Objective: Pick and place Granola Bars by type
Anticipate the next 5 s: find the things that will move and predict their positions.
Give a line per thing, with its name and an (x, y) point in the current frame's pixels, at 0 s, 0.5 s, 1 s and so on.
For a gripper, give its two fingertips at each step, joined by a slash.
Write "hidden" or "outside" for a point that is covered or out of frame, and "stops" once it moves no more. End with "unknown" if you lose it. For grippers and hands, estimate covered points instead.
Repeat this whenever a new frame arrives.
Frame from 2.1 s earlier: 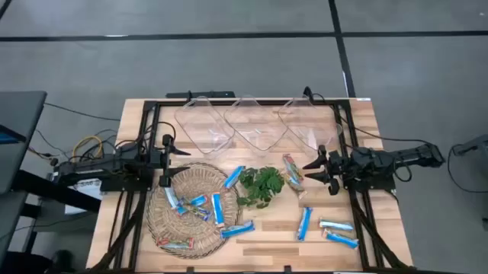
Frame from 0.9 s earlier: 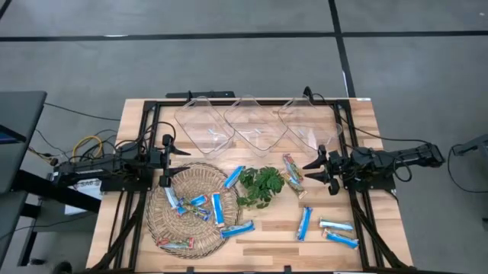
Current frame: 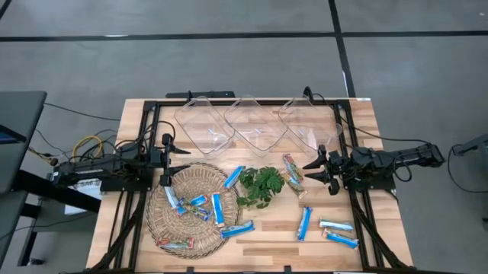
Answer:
blue granola bar: (233, 177) (233, 177) (233, 177) (233, 177) (233, 177) (233, 178) (232, 181) (231, 183) (229, 175) (227, 167) (214, 157)
robot's left gripper: (191, 154)/(191, 166) (193, 156)/(192, 167) (200, 164)/(200, 175) (222, 176)/(223, 186) (225, 177)/(228, 187) (225, 178)/(228, 188) (231, 181)/(234, 191) (231, 181)/(233, 188) (231, 182)/(232, 186) (221, 167)/(222, 171) (208, 150)/(210, 154)

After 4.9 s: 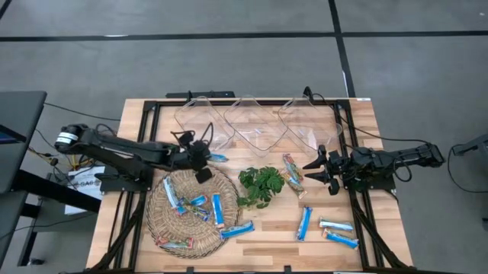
blue granola bar: (214, 157) hidden (188, 157) (187, 156) (185, 157) hidden (186, 158) (189, 160) (188, 152) (187, 144) (193, 131)
robot's left gripper: (209, 152)/(211, 156) (203, 150)/(203, 150) (185, 164)/(186, 164) (185, 159)/(192, 164) (184, 162)/(191, 166) (185, 162)/(191, 166) (191, 163)/(193, 164) (189, 162)/(191, 163) (188, 161)/(189, 162) (188, 152)/(189, 154) (191, 128)/(193, 130)

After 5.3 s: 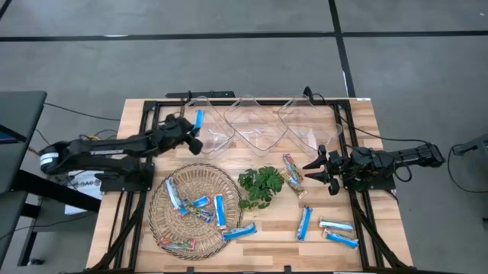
blue granola bar: (198, 123) (206, 126) (208, 138) stops
blue patterned granola bar: (198, 212) (198, 212) (198, 212) (198, 212) (198, 212) (198, 212) (198, 212) (198, 212) (205, 215) (217, 214) (233, 192)
robot's left gripper: (198, 126)/(200, 128) (204, 129)/(207, 132) (205, 124)/(210, 132) (212, 163)/(210, 172) (203, 204)/(199, 214) (200, 210)/(196, 220) (199, 207)/(196, 217) (200, 206)/(197, 212) (202, 210)/(201, 212) (218, 216)/(218, 217) (236, 196)/(236, 198)

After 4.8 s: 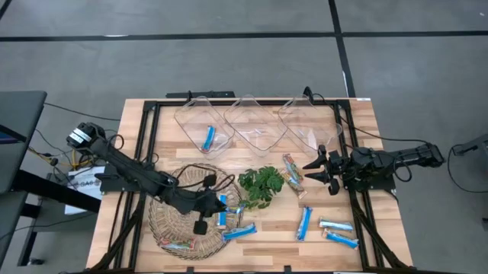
blue patterned granola bar: (228, 209) (241, 167) (251, 148) (261, 128) (271, 109) (288, 118) (293, 123) (292, 125) (288, 125) (290, 130) (294, 131)
robot's left gripper: (230, 208)/(230, 209) (243, 165)/(243, 167) (241, 118)/(241, 119) (248, 114)/(249, 115) (271, 111)/(271, 112) (287, 118)/(287, 120) (294, 122)/(293, 123) (289, 123)/(289, 124) (284, 125)/(284, 126) (287, 132)/(287, 134) (294, 133)/(294, 135)

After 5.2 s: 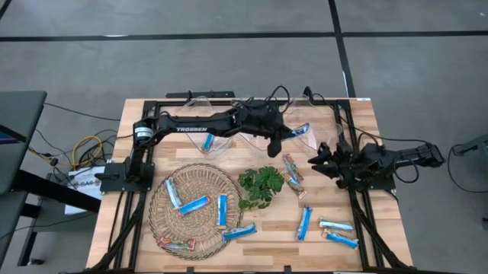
blue patterned granola bar: (296, 132) (296, 131) (296, 130) (296, 130) (296, 129) (296, 128) (304, 122) (314, 122) (312, 124) (308, 125) (304, 126)
robot's left gripper: (294, 133)/(295, 134) (294, 132)/(295, 134) (294, 132)/(295, 134) (295, 132)/(295, 133) (296, 133)/(296, 134) (294, 127)/(295, 132) (286, 120)/(290, 132) (281, 123)/(285, 136) (281, 124)/(284, 137) (282, 127)/(285, 140) (282, 129)/(284, 142)
robot's right gripper: (311, 167)/(308, 162) (310, 135)/(311, 131) (306, 135)/(309, 127) (299, 134)/(303, 124) (294, 131)/(296, 125) (295, 125)/(296, 123) (302, 118)/(304, 117) (314, 119)/(315, 119) (313, 121)/(318, 119) (308, 123)/(318, 119) (295, 134)/(299, 127)

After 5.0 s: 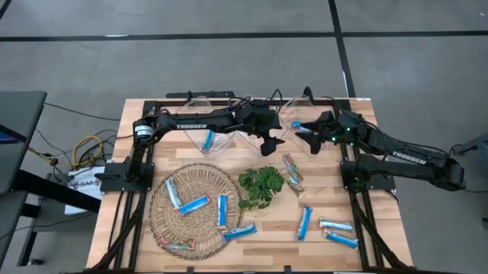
blue granola bar: (304, 224) (304, 224) (304, 224) (304, 224) (304, 224) (305, 224) (302, 223) (286, 210) (263, 187) (267, 141) (278, 118)
robot's left gripper: (282, 129)/(284, 142) (278, 128)/(279, 141) (254, 131)/(256, 145) (227, 139)/(230, 152) (224, 150)/(225, 163) stops
robot's right gripper: (295, 134)/(299, 127) (299, 157)/(303, 148) (300, 179)/(306, 173) (303, 208)/(314, 205) (300, 223)/(312, 221) (298, 224)/(309, 223) (302, 224)/(304, 223) (274, 224)/(275, 223) (256, 190)/(257, 189) (261, 138)/(262, 137) (287, 114)/(289, 114)

